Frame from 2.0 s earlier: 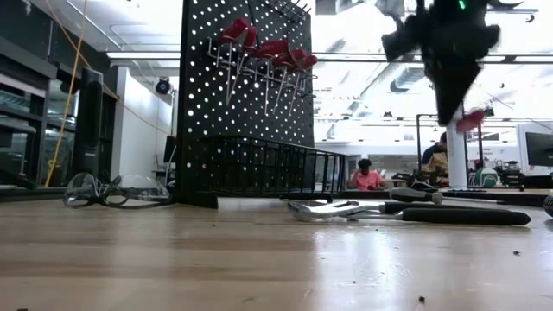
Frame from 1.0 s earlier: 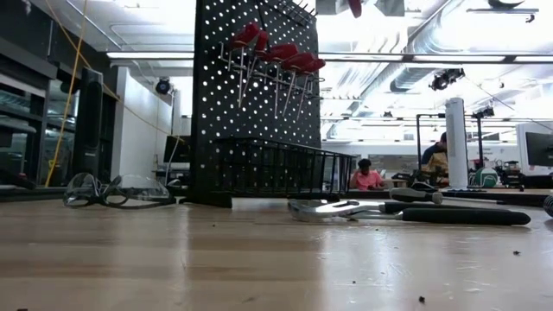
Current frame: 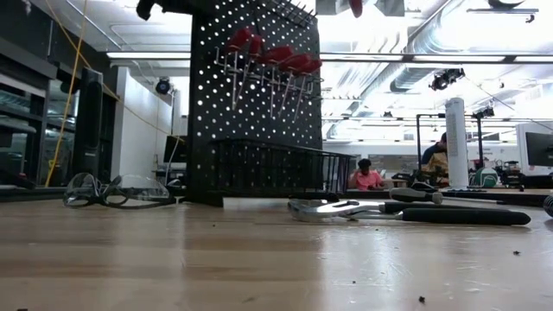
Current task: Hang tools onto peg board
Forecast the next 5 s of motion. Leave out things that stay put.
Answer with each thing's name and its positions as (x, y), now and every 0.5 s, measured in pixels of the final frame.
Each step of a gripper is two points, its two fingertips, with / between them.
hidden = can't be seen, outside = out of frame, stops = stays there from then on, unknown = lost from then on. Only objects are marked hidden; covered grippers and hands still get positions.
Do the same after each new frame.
black pegboard with basket: (255, 98) (250, 98) (243, 99) stops
robot's left gripper: (213, 7)/(213, 7) (199, 29)/(199, 29) (177, 49)/(177, 49) (167, 39)/(167, 39) outside outside outside outside outside outside outside

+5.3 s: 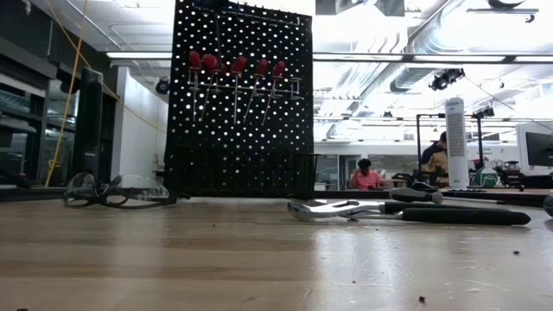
red T-handle hex key: hidden hidden hidden hidden hidden (336, 20) (308, 14) (298, 28) (299, 44) (297, 46) (292, 48)
robot's left gripper: outside outside outside outside (261, 10)/outside outside outside outside stops
robot's right gripper: outside outside outside (293, 0)/(294, 0) (325, 15)/(325, 15) (329, 37)/(329, 37) (301, 19)/(301, 19) (293, 32)/(293, 32) (293, 49)/(293, 49) (288, 33)/(288, 33) (285, 40)/(285, 40)

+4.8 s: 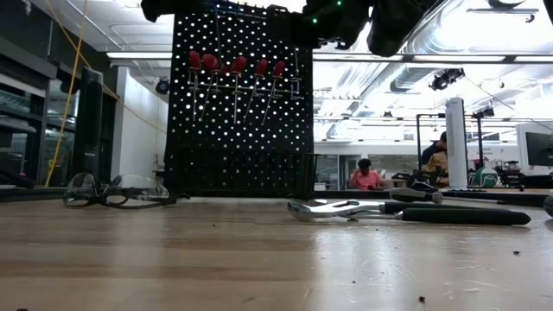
red T-handle hex key: (294, 45) (290, 53) (289, 60) (289, 64) (295, 73) (298, 87) (297, 87) (296, 87) (296, 87) (296, 87) (292, 87)
robot's left gripper: outside (203, 4)/outside (202, 6)/outside (200, 6)/outside (194, 14)/outside (190, 21)/(190, 6) (190, 21)/(189, 7) (189, 24)/(189, 9) (188, 27)/(192, 12) (188, 28)/(192, 14) (183, 34)/(187, 19)
robot's right gripper: (288, 39)/(288, 39) (284, 49)/(284, 49) (283, 61)/(283, 61) (278, 62)/(289, 64) (292, 66)/(312, 65) (286, 62)/(306, 64) (293, 41)/(313, 47) (347, 62)/(368, 87) (406, 147)/(423, 146) (398, 193)/(410, 193) (412, 213)/(417, 211)

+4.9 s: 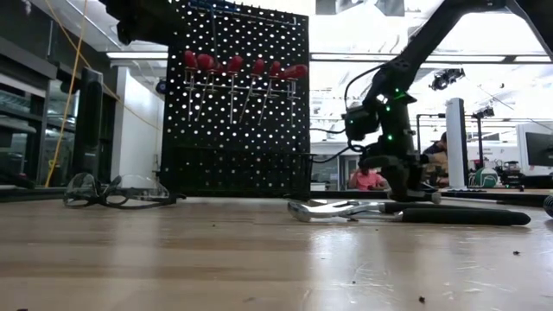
black and gray screwdriver: (437, 198) (449, 163) (393, 49) hidden hidden hidden (246, 6) (249, 8) (248, 13) stops
robot's left gripper: (182, 35)/(187, 21) (183, 21)/(184, 1) (180, 1)/outside outside outside outside outside outside outside outside outside
robot's right gripper: (407, 216)/(417, 213) (420, 171)/(424, 171) (359, 51)/(363, 63) outside outside outside outside outside outside outside outside

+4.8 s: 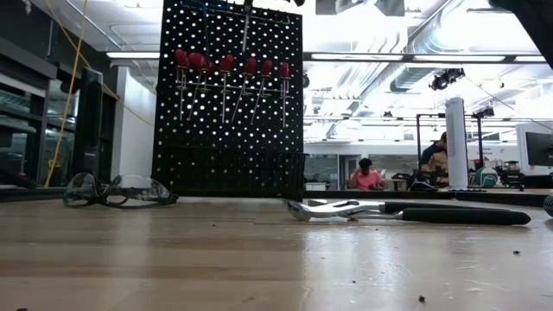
black and gray screwdriver: hidden hidden hidden hidden hidden hidden hidden hidden hidden (56, 161) (48, 58)
clear safety glasses: (119, 191) (119, 191) (119, 191) (119, 191) (119, 191) (119, 191) (119, 191) (119, 191) (134, 191) (152, 192) (159, 192)
robot's left gripper: outside outside (164, 8)/outside outside outside outside outside outside outside outside/(16, 183) outside
robot's right gripper: outside outside outside (311, 2)/(328, 15) (320, 17)/(336, 26) (323, 25)/(338, 34) (324, 27)/(339, 36) (324, 26)/(340, 37) (325, 26)/(341, 38) (323, 24)/(340, 36) (322, 22)/(338, 35)

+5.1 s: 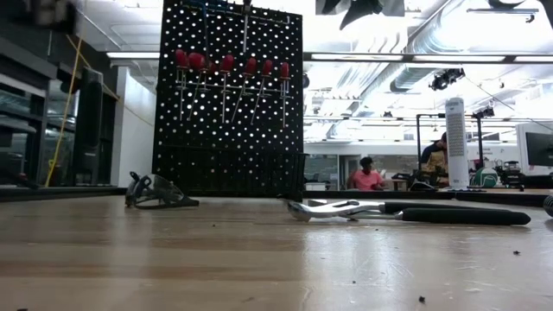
black and gray screwdriver: (45, 12) hidden hidden hidden hidden hidden hidden hidden (265, 10) stops
robot's right gripper: (321, 18)/(336, 33) outside outside outside outside outside outside outside outside outside/(265, 0) outside/(269, 4)

